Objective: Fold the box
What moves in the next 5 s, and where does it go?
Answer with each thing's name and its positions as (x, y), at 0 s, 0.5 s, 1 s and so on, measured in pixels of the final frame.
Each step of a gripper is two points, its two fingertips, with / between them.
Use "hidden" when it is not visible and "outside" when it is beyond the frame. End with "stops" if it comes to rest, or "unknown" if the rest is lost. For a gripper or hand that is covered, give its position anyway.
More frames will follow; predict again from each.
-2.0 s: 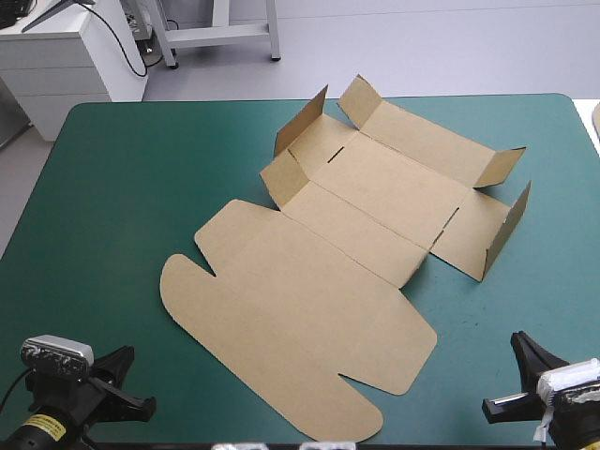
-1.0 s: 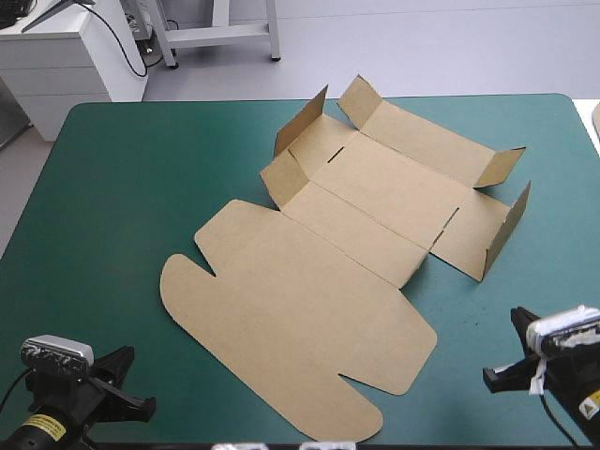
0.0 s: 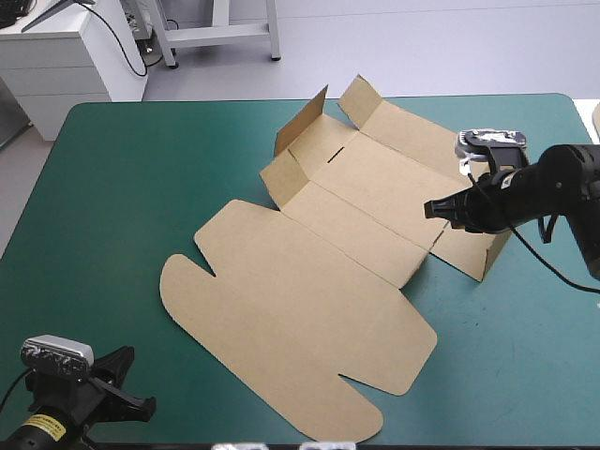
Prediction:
brown cardboard box: (342, 255) (342, 255) (342, 255) (342, 255) (342, 255) (341, 257) (338, 260) (347, 255) (325, 275) (300, 294) (296, 293)
right gripper: (452, 223)/(460, 219) (426, 232)/(447, 239) (423, 241)/(442, 248) (420, 249)/(437, 258) (419, 256)/(432, 264) (421, 256)/(429, 260) (421, 236)/(426, 238) (413, 198)/(418, 197) (369, 189)/(373, 185) (305, 200)/(306, 195) (290, 206)/(290, 201)

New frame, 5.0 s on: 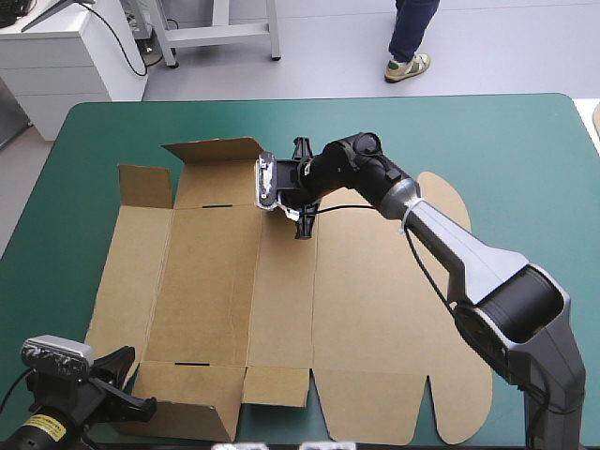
left gripper: (126, 346)/(134, 349) (126, 346)/(134, 349) (124, 342)/(133, 345) (116, 319)/(125, 322) (108, 296)/(117, 298) (85, 253)/(99, 256) (61, 258)/(72, 271) (63, 276)/(72, 288) (78, 292)/(86, 298) (99, 305)/(109, 304) (121, 315)/(131, 309)
right gripper: (290, 206)/(290, 202) (291, 205)/(293, 188) (318, 193)/(324, 177) (394, 212)/(407, 196) (469, 230)/(490, 215) (493, 280)/(515, 265) (493, 288)/(515, 273) (491, 285)/(514, 270) stops

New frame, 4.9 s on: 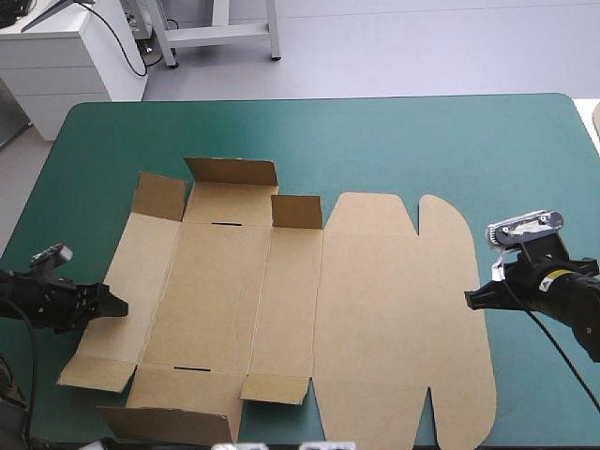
brown cardboard box: (298, 304) (302, 304) (304, 304) (297, 283) (305, 277) (332, 293) (351, 302) (356, 301) (361, 300) stops
left gripper: (116, 315)/(127, 308) (139, 314)/(147, 312) (146, 314)/(151, 314) (142, 274)/(146, 275) (181, 225)/(185, 225) (255, 192)/(259, 190) (305, 172)/(309, 169) (315, 176)/(317, 173) (324, 180)/(326, 176) (328, 186)/(329, 183) (328, 194)/(328, 190)
right gripper: (490, 283)/(513, 267) (490, 281)/(513, 265) (490, 280)/(513, 264) (489, 280)/(512, 264) (488, 279)/(511, 263) (488, 279)/(511, 263) (486, 272)/(508, 257) (479, 253)/(500, 237) (472, 234)/(492, 218) (471, 177)/(492, 166) (487, 159)/(502, 154)

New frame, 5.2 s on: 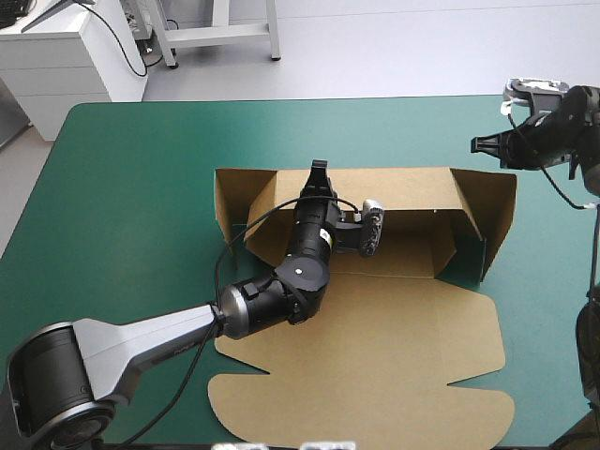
brown cardboard box: (361, 304) (360, 304) (359, 305) (357, 306) (357, 306) (357, 306) (357, 306) (358, 306) (367, 304) (370, 303) (374, 302)
left gripper: (326, 199)/(327, 194) (326, 199)/(327, 194) (325, 199)/(326, 194) (325, 199)/(326, 194) (325, 199)/(326, 194) (325, 199)/(326, 194) (325, 199)/(326, 194) (325, 199)/(326, 194) (328, 199)/(329, 194) (330, 205)/(331, 188) (332, 211)/(333, 183)
right gripper: (502, 166)/(510, 163) (490, 184)/(496, 182) (463, 206)/(469, 202) (447, 234)/(453, 229) (451, 257)/(454, 244) (455, 264)/(452, 246) (454, 258)/(443, 242) (446, 246)/(431, 229) (450, 230)/(442, 220) (448, 224)/(440, 216) (446, 218)/(438, 213)

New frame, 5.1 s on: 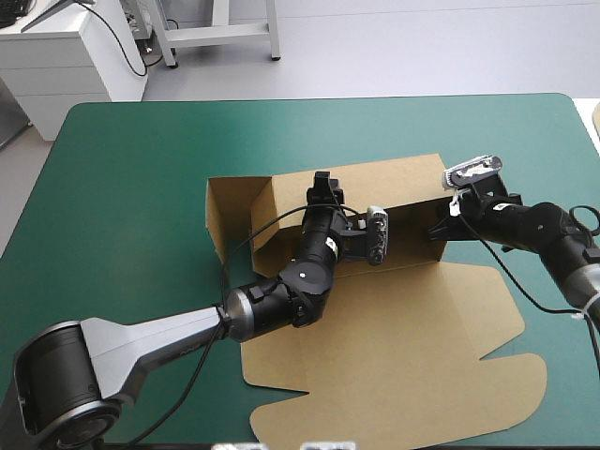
brown cardboard box: (375, 302) (375, 302) (375, 302) (371, 308) (351, 307) (341, 306) stops
left gripper: (332, 212)/(334, 182) (353, 236)/(363, 203) (348, 231)/(359, 198) (200, 161)/(232, 162) (74, 150)/(116, 161) (55, 174)/(87, 178) (70, 187)/(86, 190) (75, 194)/(83, 196) (79, 198)/(86, 200) (88, 204)/(95, 206) (98, 209)/(105, 211)
right gripper: (445, 217)/(438, 212) (444, 217)/(438, 212) (444, 217)/(438, 212) (444, 221)/(438, 217) (439, 221)/(432, 219) (427, 213)/(420, 212) (416, 202)/(409, 202) (417, 188)/(401, 188) (420, 195)/(404, 199) (417, 208)/(405, 212) (412, 216)/(402, 219)

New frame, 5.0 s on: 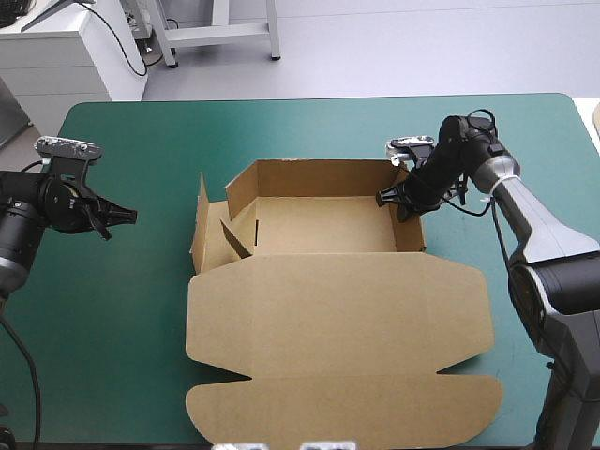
brown cardboard box: (340, 305) (345, 277) (348, 252) (344, 243) (347, 243) (336, 255) (322, 267) (303, 278) (291, 288) (288, 295) (287, 297)
left gripper: (97, 210)/(104, 212) (114, 198)/(120, 201) (138, 181)/(143, 185) (188, 154)/(191, 161) (205, 166)/(207, 173) (217, 173)/(218, 180) (223, 182)/(224, 191) (205, 211)/(218, 211) (189, 224)/(212, 221) (187, 223)/(204, 221) (187, 222)/(199, 221)
right gripper: (412, 217)/(401, 220) (423, 190)/(414, 190) (433, 164)/(424, 162) (436, 148)/(426, 146) (435, 145)/(425, 144) (415, 151)/(405, 149) (393, 160)/(384, 158) (366, 170)/(357, 169) (353, 182)/(344, 182) (357, 192)/(348, 192) (362, 196)/(352, 196)

